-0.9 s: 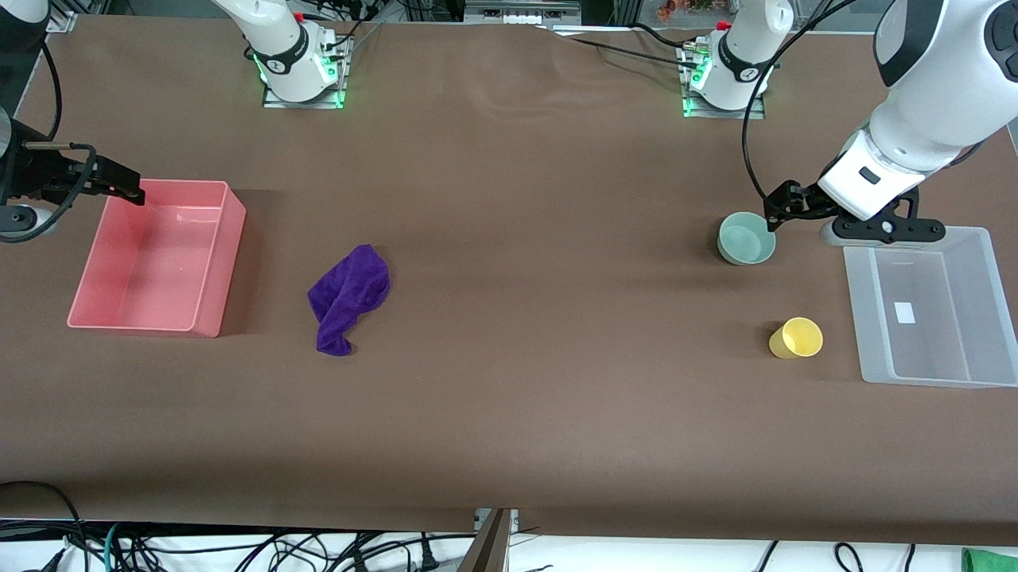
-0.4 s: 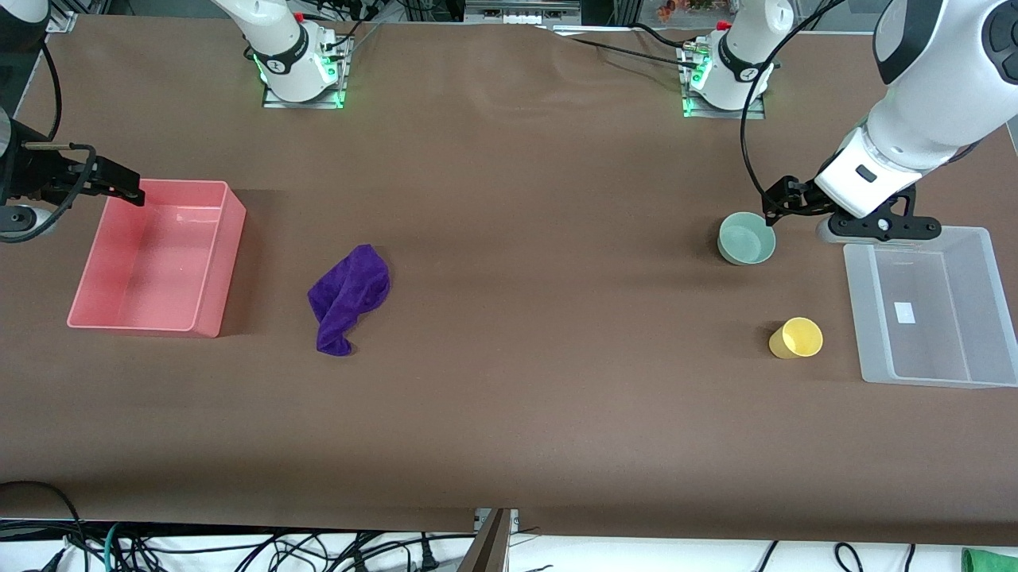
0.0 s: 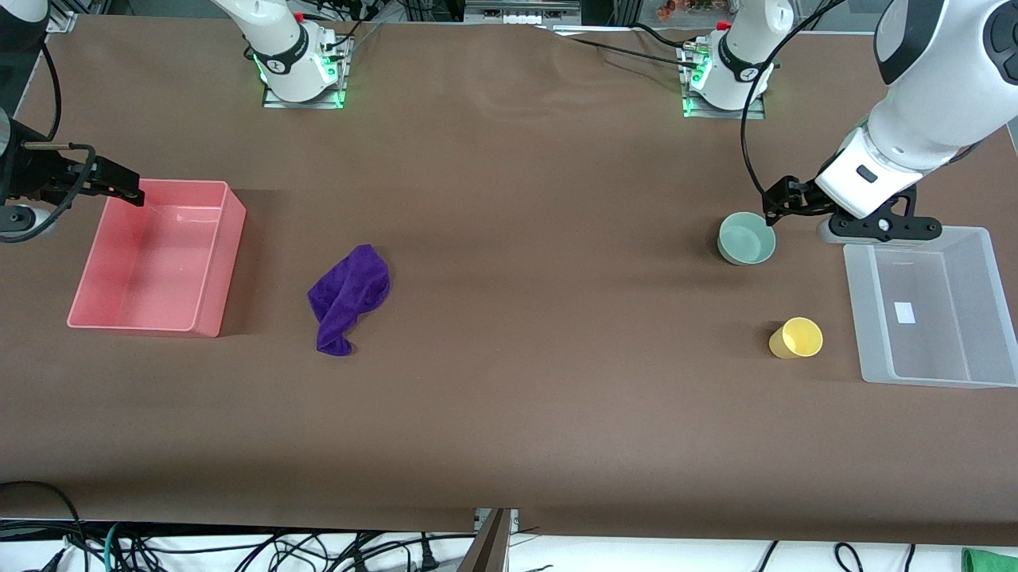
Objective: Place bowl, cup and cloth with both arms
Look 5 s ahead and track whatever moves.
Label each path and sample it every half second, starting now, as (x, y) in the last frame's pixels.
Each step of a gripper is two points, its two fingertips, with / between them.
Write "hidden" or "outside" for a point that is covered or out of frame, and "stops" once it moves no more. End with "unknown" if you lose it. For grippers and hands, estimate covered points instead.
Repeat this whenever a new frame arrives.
pale green bowl: (746, 238) (746, 238) (746, 238) (746, 238) (746, 238) (745, 238) (741, 237) (742, 234) (854, 242) (915, 274) hidden
purple cloth: (348, 296) (348, 296) (348, 296) (348, 296) (348, 296) (348, 296) (348, 296) (348, 296) (349, 296) (349, 297) (298, 285)
robot's left gripper: (769, 220)/(828, 223) (766, 216)/(824, 218) (766, 214)/(823, 216) (777, 214)/(833, 215) (781, 213)/(831, 217) (752, 234)/(793, 243) (743, 242)/(765, 251) (759, 247)/(760, 248) (875, 252)/(877, 253) (962, 287)/(963, 288) (939, 307)/(951, 314)
robot's right gripper: (73, 202)/(139, 200) (73, 202)/(139, 200) (75, 205)/(140, 202) (93, 218)/(157, 215) (94, 220)/(158, 216) (136, 235)/(194, 232) (267, 292)/(313, 294) (306, 309)/(346, 312) (329, 310)/(352, 312) (341, 310)/(342, 310) (235, 275)/(236, 275)

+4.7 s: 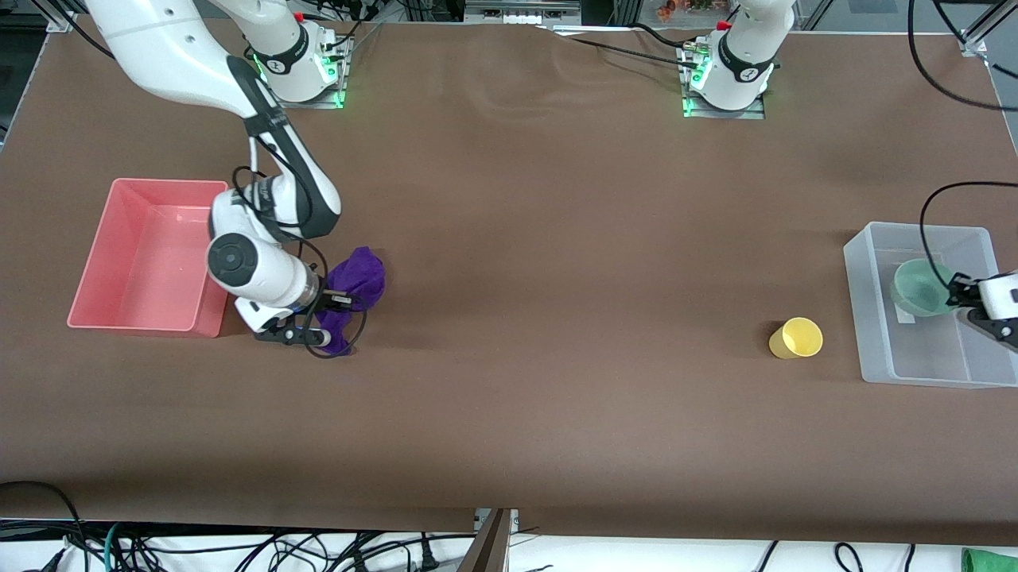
yellow cup: (797, 338) (797, 338) (797, 338) (796, 338) (795, 338) (815, 329) (927, 268) (909, 289) stops
purple cloth: (348, 297) (274, 279) (199, 261) (159, 253) (175, 261) stops
robot's left gripper: (950, 302)/(951, 303) (944, 305)/(967, 319) (865, 317)/(910, 349) (792, 337)/(827, 365) (798, 343)/(811, 354) (830, 343)/(831, 344) (946, 284)/(947, 286) (944, 268)/(959, 289) (883, 274)/(917, 317) (822, 254)/(872, 286) (801, 232)/(861, 253)
robot's right gripper: (333, 307)/(335, 307) (169, 251)/(171, 251) (98, 233)/(99, 232) (144, 247)/(150, 246) (97, 255)/(138, 248) (106, 225)/(165, 213) (84, 222)/(149, 214) (61, 219)/(127, 215) stops

